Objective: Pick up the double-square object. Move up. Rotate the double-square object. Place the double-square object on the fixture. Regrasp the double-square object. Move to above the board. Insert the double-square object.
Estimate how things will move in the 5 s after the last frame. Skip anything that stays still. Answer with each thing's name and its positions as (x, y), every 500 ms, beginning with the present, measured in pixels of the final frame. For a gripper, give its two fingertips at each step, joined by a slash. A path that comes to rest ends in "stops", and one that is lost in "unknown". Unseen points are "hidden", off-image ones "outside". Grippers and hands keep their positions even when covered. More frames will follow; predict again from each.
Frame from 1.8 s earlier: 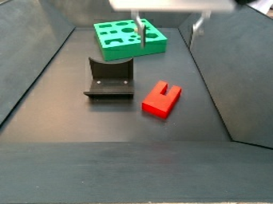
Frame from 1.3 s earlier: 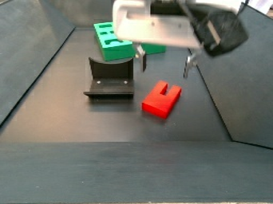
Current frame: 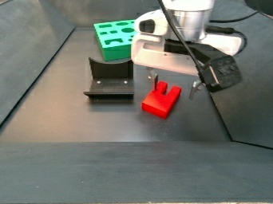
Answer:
red double-square block: (162, 99) (162, 100) (163, 100) (165, 101) (164, 102) (162, 97) (165, 83) (171, 68) (168, 67) (168, 66) (168, 64)
gripper: (156, 89)/(188, 96) (150, 91)/(180, 99) (153, 95)/(183, 103) (161, 97)/(175, 100) (160, 98)/(174, 102) (157, 94)/(171, 98) (160, 80)/(175, 84) (166, 65)/(181, 69) (167, 64)/(181, 70) (169, 63)/(179, 71) (171, 63)/(176, 71)

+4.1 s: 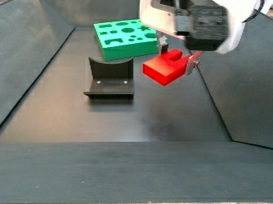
red double-square block: (168, 67) (168, 65) (168, 63) (168, 62) (168, 62) (171, 61) (173, 60) (175, 62) (173, 73) (170, 87) (169, 90)
gripper: (167, 63)/(180, 70) (169, 63)/(178, 71) (172, 63)/(176, 71) (174, 63)/(173, 71) (177, 64)/(170, 70) (179, 65)/(168, 69) (181, 66)/(166, 67) (181, 67)/(165, 66) (180, 79)/(165, 78) (176, 94)/(162, 94) (183, 93)/(153, 93)

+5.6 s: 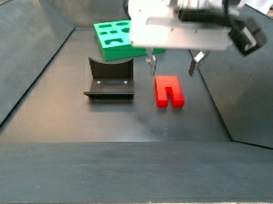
gripper: (188, 74)/(154, 73) (190, 64)/(158, 67) (186, 63)/(160, 72) (181, 61)/(165, 75) (175, 60)/(172, 77) (170, 59)/(178, 78) (164, 60)/(184, 77) (160, 61)/(189, 75) (157, 63)/(191, 72) (156, 66)/(191, 69) (156, 71)/(191, 72)

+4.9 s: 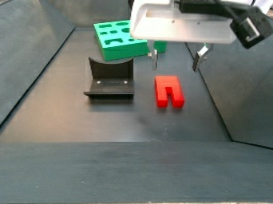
red double-square block: (169, 91) (169, 91) (169, 91) (171, 82) (174, 68) (177, 49) (171, 31) (159, 14) (149, 0) hidden (117, 16)
gripper: (156, 68)/(191, 70) (155, 84)/(187, 86) (154, 96)/(184, 98) (162, 90)/(176, 91) (163, 77)/(178, 78) (166, 58)/(182, 59) (169, 33)/(188, 35) (151, 6)/(169, 7) outside outside (108, 25)/(126, 26)

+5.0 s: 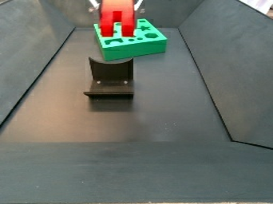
red double-square block: (117, 16) (108, 19) (110, 38) (112, 59) (112, 69) (111, 71) stops
gripper: (108, 25)/(126, 26) (99, 26)/(117, 26) (102, 41)/(119, 41) (104, 66)/(119, 66) (103, 81)/(117, 80) (93, 78)/(124, 77) (89, 58)/(122, 58) (86, 36)/(122, 35) (89, 7)/(124, 5) (89, 8)/(125, 5) (89, 9)/(125, 6)

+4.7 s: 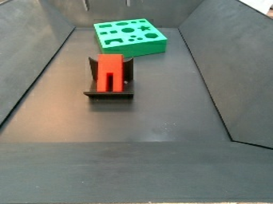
red double-square block: (110, 72) (110, 72) (110, 72) (110, 72) (110, 72) (110, 72) (110, 72) (111, 72) (110, 53) (109, 30) (109, 10)
gripper: (89, 8)/(125, 5) (89, 8)/(126, 6) (90, 7)/(127, 5) (89, 6)/(128, 3) (90, 10)/(128, 6) (95, 40)/(129, 36) (97, 61)/(129, 58) (106, 70)/(120, 69) (103, 52)/(118, 51) (102, 29)/(118, 28) outside

